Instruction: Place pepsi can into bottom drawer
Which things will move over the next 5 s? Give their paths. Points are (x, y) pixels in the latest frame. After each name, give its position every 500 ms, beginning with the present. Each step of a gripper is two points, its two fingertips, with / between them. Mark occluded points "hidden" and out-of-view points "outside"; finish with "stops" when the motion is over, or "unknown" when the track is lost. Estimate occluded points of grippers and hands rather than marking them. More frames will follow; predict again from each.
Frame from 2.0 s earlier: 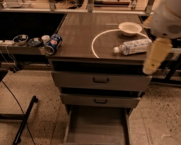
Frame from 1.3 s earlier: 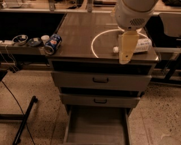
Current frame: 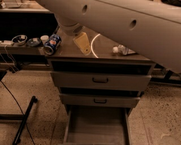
blue pepsi can: (53, 44) (53, 44) (53, 44) (53, 44) (53, 44) (53, 44) (53, 44) (53, 45) (59, 41) (70, 36) (78, 40)
robot gripper with yellow fingers: (59, 22)/(88, 54) (56, 21)/(86, 52) (48, 20)/(79, 47) (43, 23)/(76, 45) (39, 26)/(73, 42) (37, 31)/(70, 41) (41, 36)/(66, 42) (45, 42)/(63, 44) (53, 40)/(68, 43) (64, 33)/(78, 40) (74, 35)/(87, 45)

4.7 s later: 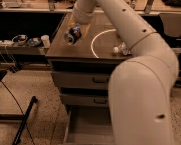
blue pepsi can: (73, 35) (81, 43) (88, 51) (93, 58) (91, 66) (97, 91) (99, 99) (103, 104) (106, 112) (103, 114) (96, 120)
robot gripper with yellow fingers: (68, 31)/(81, 39) (77, 38)/(89, 48) (85, 45)/(97, 56) (91, 52)/(101, 65) (91, 59)/(97, 74) (96, 84)/(100, 100) (98, 91)/(100, 109) (101, 98)/(101, 113) (104, 107)/(103, 120) (101, 110)/(100, 122) (95, 116)/(95, 128)

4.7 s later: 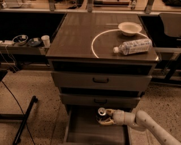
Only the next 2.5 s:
blue pepsi can: (102, 115) (95, 122) (93, 126) (91, 128) (91, 128) (87, 129)
robot gripper with yellow fingers: (100, 110)/(99, 122) (94, 118)/(94, 129) (92, 122)/(92, 133) (91, 124)/(90, 135) (91, 124)/(89, 133) (94, 119)/(90, 140)

